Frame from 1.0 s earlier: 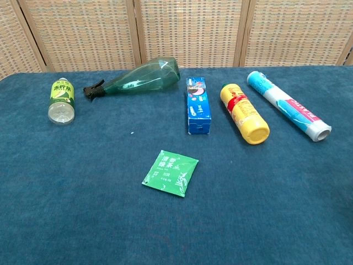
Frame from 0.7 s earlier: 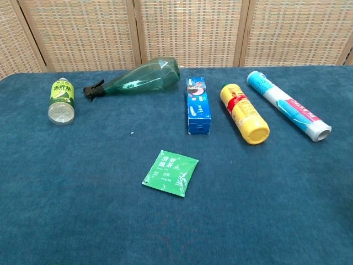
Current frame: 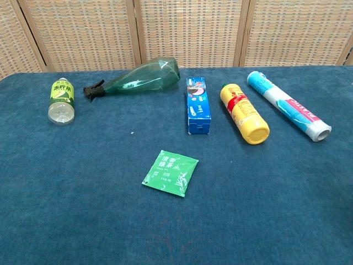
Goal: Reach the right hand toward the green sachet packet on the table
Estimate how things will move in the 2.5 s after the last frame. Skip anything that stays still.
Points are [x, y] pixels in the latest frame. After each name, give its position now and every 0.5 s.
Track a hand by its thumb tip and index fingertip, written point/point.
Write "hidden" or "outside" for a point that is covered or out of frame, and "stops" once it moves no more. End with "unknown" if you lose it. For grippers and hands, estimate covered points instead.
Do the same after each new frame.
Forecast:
five-fingered robot hand: outside [345, 160]/[313, 71] [245, 174]/[213, 130] [229, 177]/[198, 158] [208, 185]/[180, 167] [203, 188]/[176, 171]

